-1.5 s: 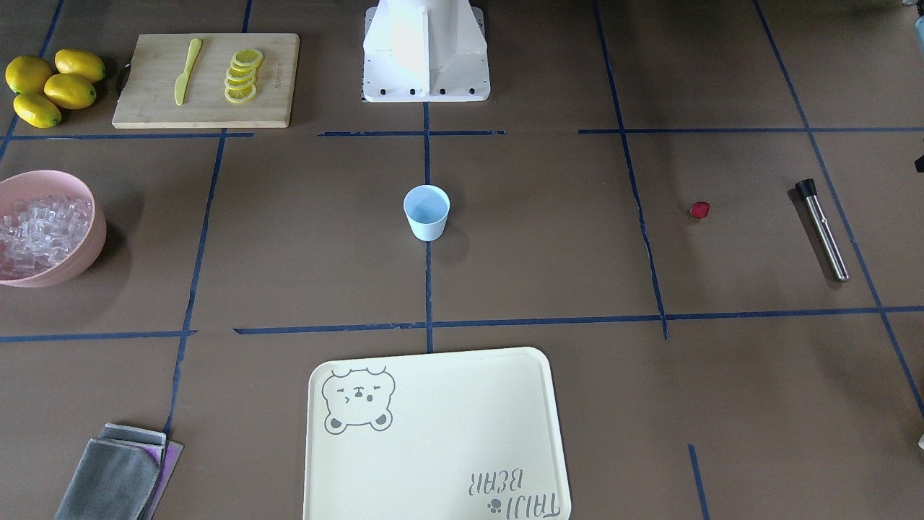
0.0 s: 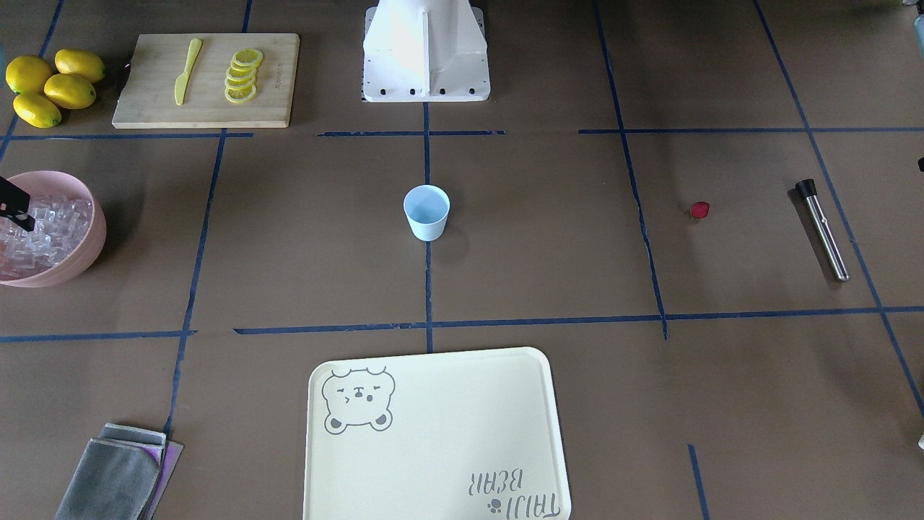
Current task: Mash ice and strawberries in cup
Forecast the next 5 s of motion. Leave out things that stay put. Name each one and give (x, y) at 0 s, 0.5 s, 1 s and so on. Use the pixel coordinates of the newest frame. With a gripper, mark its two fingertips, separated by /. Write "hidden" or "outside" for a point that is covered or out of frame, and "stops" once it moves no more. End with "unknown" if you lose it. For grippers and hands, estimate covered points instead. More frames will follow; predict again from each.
clear ice cube: (12, 257) (12, 257) (12, 257) (12, 257) (12, 257) (12, 257) (124, 237) (240, 217) (357, 196) (404, 190) (424, 188)
robot's right gripper: (27, 226)/outside (63, 234)/(5, 243) (63, 238)/(11, 246) (61, 240)/(17, 247) (51, 244)/(34, 246) (34, 255)/(15, 257) (81, 270)/(62, 276) (231, 257)/(213, 264) (369, 202)/(353, 206) (431, 186)/(415, 188) (433, 196)/(418, 198)

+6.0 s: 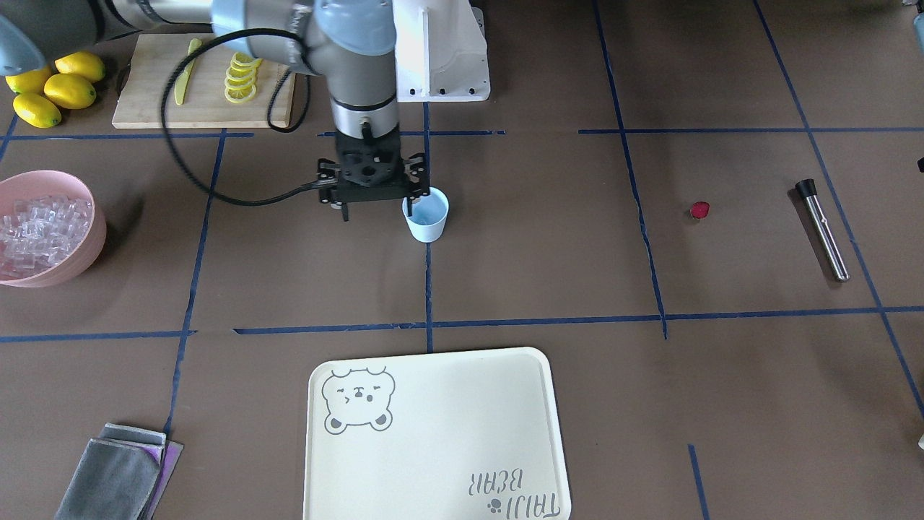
clear ice cube: (42, 212) (42, 212) (42, 212) (42, 212) (42, 212) (42, 212) (42, 212) (42, 211) (62, 209) (174, 203) (286, 197)
robot's right gripper: (407, 213)/(349, 217) (209, 228)/(141, 237) (59, 204)/outside (40, 201)/outside (59, 203)/(2, 210) (64, 206)/(16, 212) (66, 207)/(24, 212) (56, 210)/(40, 212) (60, 204)/(43, 206) (101, 207)/(84, 211) (276, 202)/(259, 206)

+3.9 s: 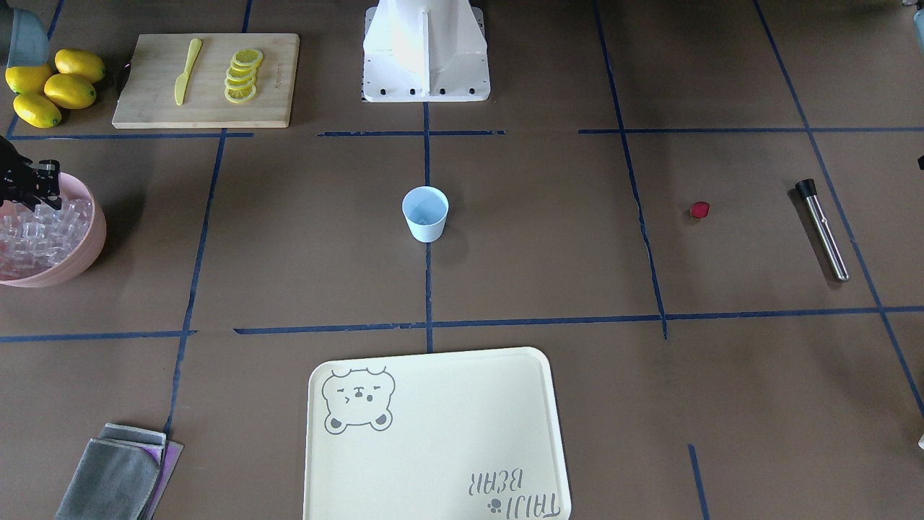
clear ice cube: (43, 209) (155, 204) (268, 198) (380, 193) hidden hidden hidden hidden hidden hidden hidden
robot's right gripper: (59, 206)/(43, 208) (85, 204)/(68, 208) (245, 206)/(228, 210) (389, 189)/(373, 190) (421, 187)/(406, 187) (430, 195)/(413, 195) (441, 195)/(402, 195) (372, 233)/(314, 232) (153, 246)/(85, 257) (46, 220)/outside (37, 224)/outside

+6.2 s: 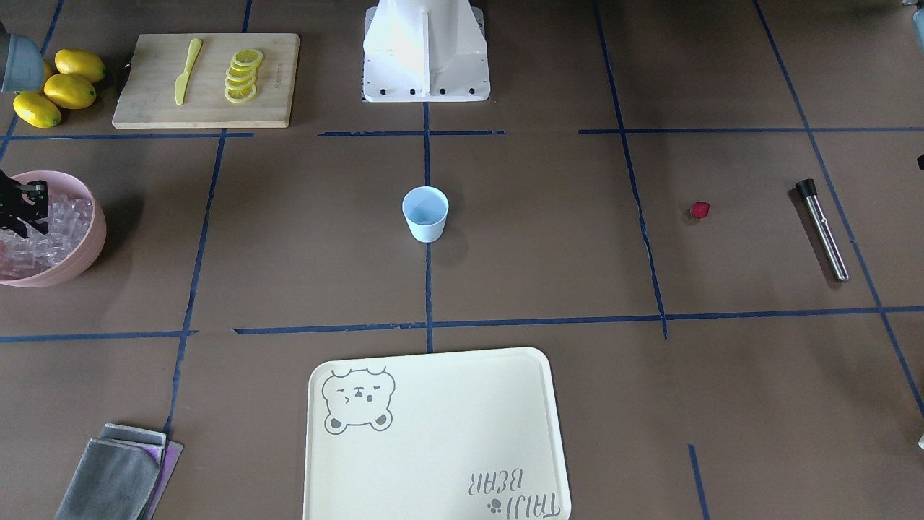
clear ice cube: (33, 234) (34, 231) (138, 225) (310, 217) (360, 217) (401, 217) (425, 217) stops
robot's left gripper: outside/(922, 165) outside/(922, 165) outside/(922, 165) outside/(922, 165) outside/(922, 165) outside/(922, 165) outside/(922, 165) outside/(922, 165) outside outside outside
robot's right gripper: (51, 228)/(25, 235) (44, 227)/(29, 231) (104, 234)/(88, 236) (320, 220)/(306, 221) (435, 202)/(422, 201) (441, 202)/(428, 201) (440, 204)/(414, 200) (440, 213)/(385, 207) (287, 282)/(220, 284) (9, 296)/outside outside

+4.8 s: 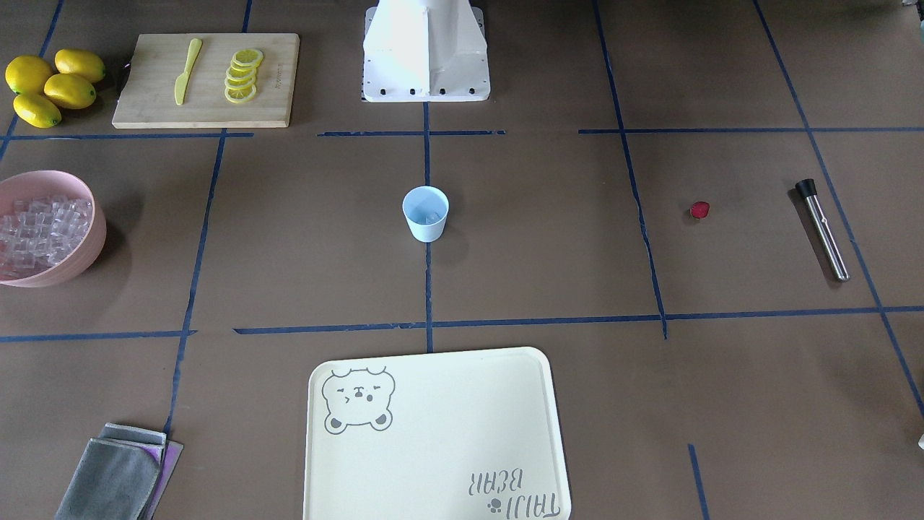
robot's left gripper: outside outside/(919, 197) (847, 211)/(791, 202) (758, 208)/(709, 203) (739, 210)/(693, 205) (730, 210)/(685, 205) (723, 209)/(680, 204) (719, 211)/(680, 206) (717, 211)/(680, 207) (705, 212)/(689, 210) (694, 210)/(678, 208)

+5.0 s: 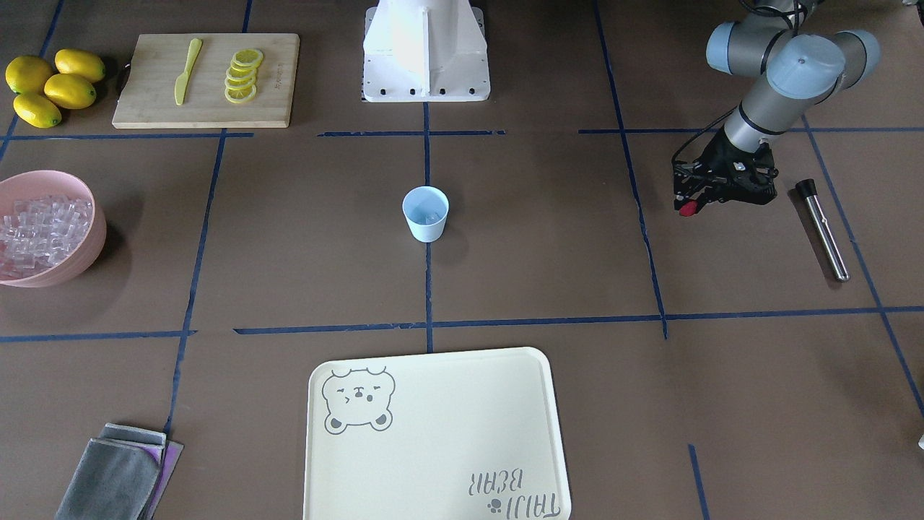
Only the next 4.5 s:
red strawberry: (687, 208) (642, 220) (574, 221) (490, 195) (440, 187) (426, 197) (422, 211) stops
robot's left gripper: (692, 211)/(676, 208) (652, 225)/(635, 223) (581, 223)/(562, 222) (488, 185)/(469, 185) (446, 186)/(428, 187) (433, 188)/(412, 189) (450, 183)/(400, 186) (554, 200)/(498, 196) (796, 227)/(733, 213) outside/(898, 183)

